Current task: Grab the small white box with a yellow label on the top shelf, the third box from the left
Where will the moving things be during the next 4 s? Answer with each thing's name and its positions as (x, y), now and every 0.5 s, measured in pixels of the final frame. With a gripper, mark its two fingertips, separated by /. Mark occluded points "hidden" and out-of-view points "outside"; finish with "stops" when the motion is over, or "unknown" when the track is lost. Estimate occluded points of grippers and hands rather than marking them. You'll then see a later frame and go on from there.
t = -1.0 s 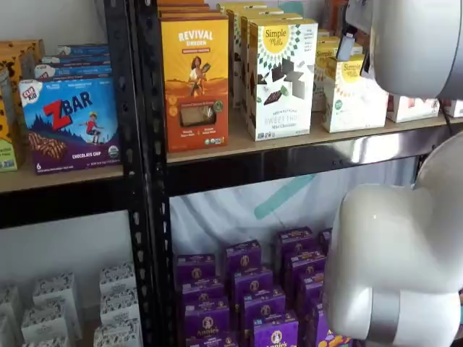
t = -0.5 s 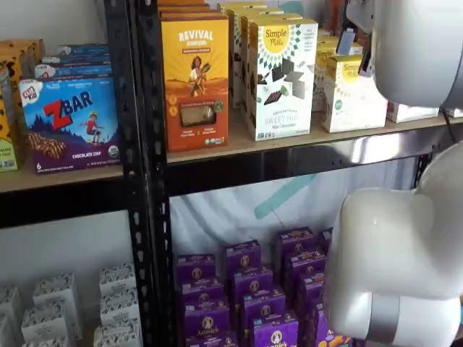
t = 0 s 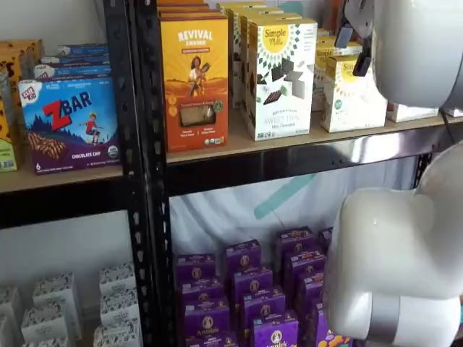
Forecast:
small white box with yellow label: (354, 94) (354, 94) (354, 94) (354, 94) (355, 94) (357, 94) (357, 94) (363, 95) (371, 103)
robot gripper: (340, 47)/(359, 75) (340, 56)/(359, 84) (341, 60)/(359, 87) (342, 64)/(359, 90) (345, 70)/(359, 91) (349, 77)/(357, 91) (350, 80)/(357, 90) (355, 80)/(362, 89) (365, 87)/(372, 97)

